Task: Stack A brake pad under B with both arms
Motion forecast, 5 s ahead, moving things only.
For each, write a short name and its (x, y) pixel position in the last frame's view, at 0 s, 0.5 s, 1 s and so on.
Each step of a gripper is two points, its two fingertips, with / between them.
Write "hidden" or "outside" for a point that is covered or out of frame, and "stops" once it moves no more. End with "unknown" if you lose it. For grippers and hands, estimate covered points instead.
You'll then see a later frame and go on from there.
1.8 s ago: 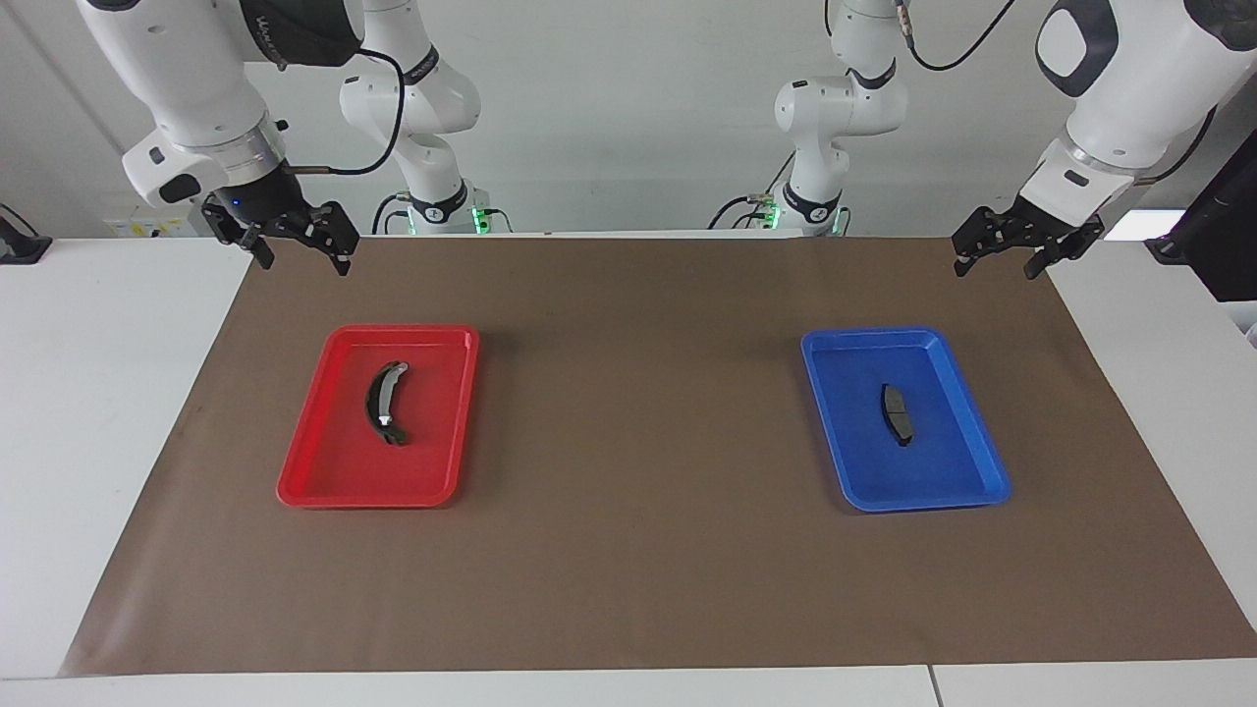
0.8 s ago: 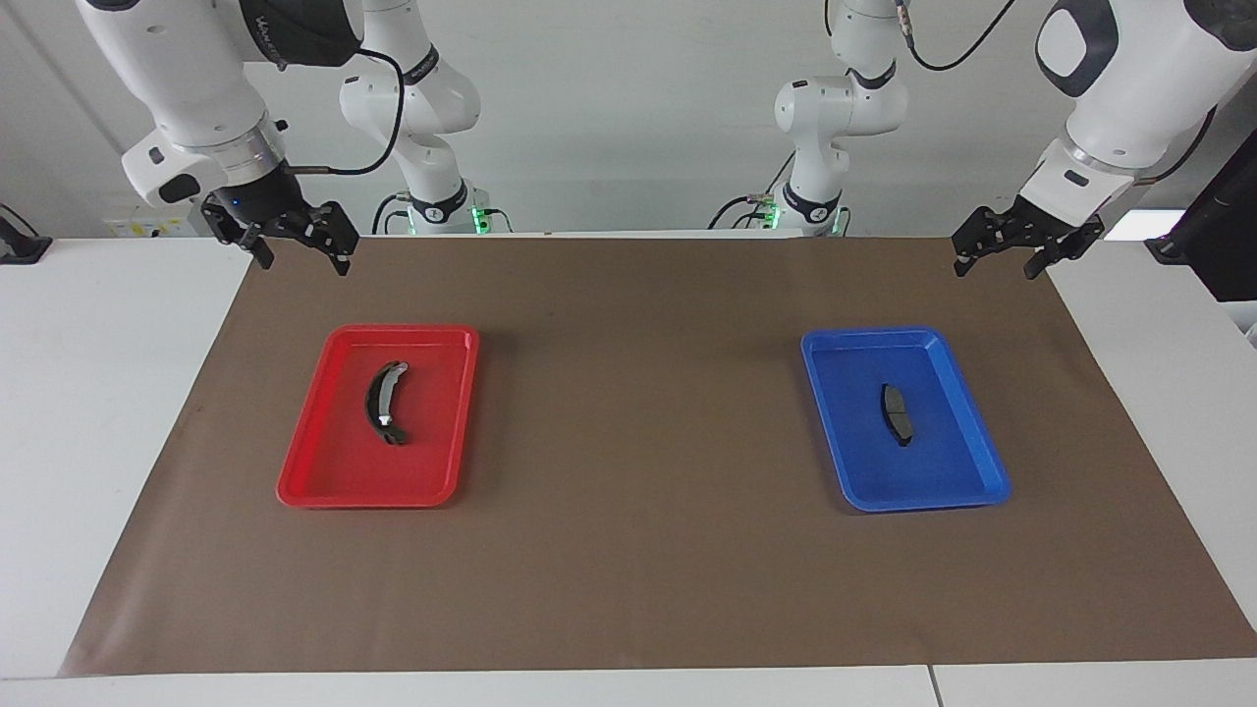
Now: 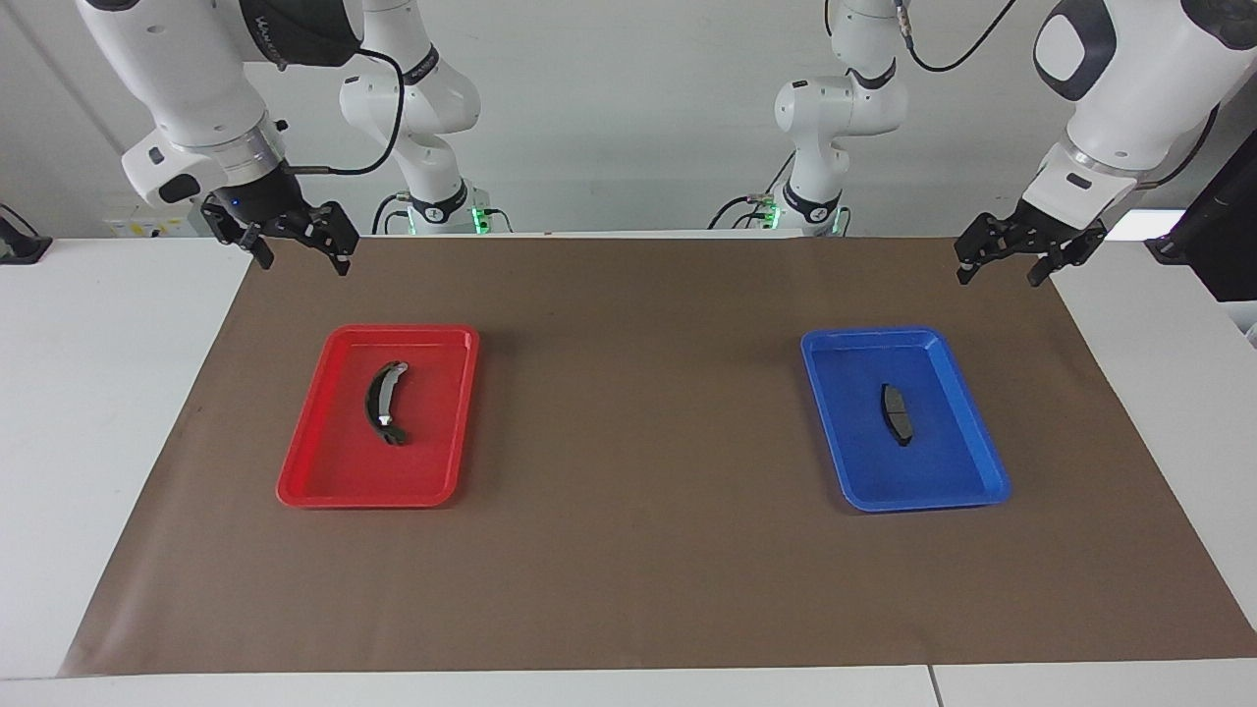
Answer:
curved brake shoe: (387, 403) (387, 403) (387, 403) (387, 403) (387, 403) (387, 403) (385, 402) (385, 398) (423, 390) (522, 385) (616, 391)
small flat dark brake pad: (896, 412) (896, 412) (896, 412) (896, 412) (897, 410) (850, 403) (759, 405) (692, 417) (680, 424) stops
robot's left gripper: (968, 279)/(1033, 280) (934, 349)/(995, 350) (885, 391)/(938, 393) (874, 406)/(915, 411) (885, 407)/(908, 411) (860, 397)/(884, 399) (732, 391)/(756, 392) (672, 416)/(695, 418) (668, 417)/(719, 421) (798, 396)/(853, 391) (920, 333)/(979, 332)
robot's right gripper: (270, 263)/(341, 270) (270, 264)/(341, 270) (291, 303)/(358, 308) (328, 369)/(388, 366) (347, 402)/(402, 396) (353, 410)/(405, 405) (369, 412)/(393, 410) (364, 405)/(389, 402) (395, 395)/(420, 394) (499, 382)/(524, 381) (608, 397)/(633, 396)

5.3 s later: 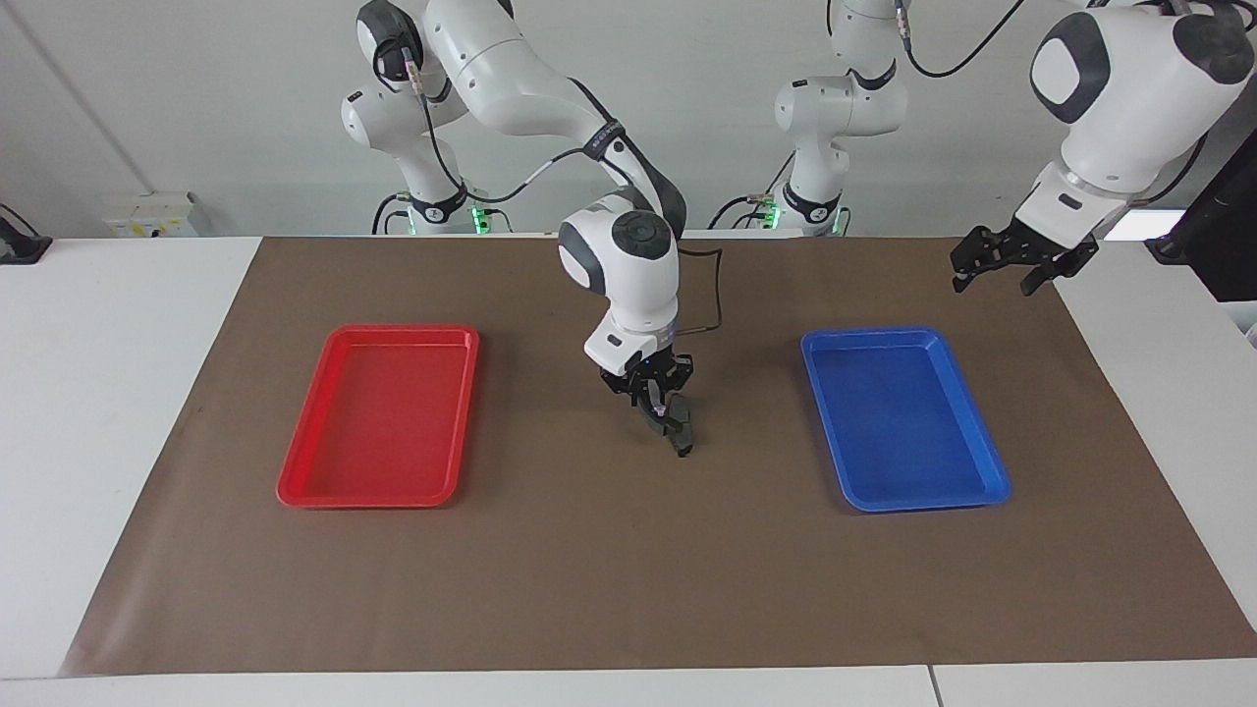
curved brake shoe: (656, 397) (672, 405) (674, 409) stops
robot's left gripper: (963, 286)/(1027, 287) (978, 264)/(1043, 266) stops
robot's right gripper: (635, 404)/(659, 402) (645, 413)/(668, 411) (652, 417)/(676, 416) (654, 420)/(678, 418) (655, 421)/(679, 420) (656, 423)/(679, 421) (643, 421)/(691, 418) (603, 422)/(659, 423) (441, 387)/(504, 399) (290, 305)/(358, 319) (243, 243)/(312, 254)

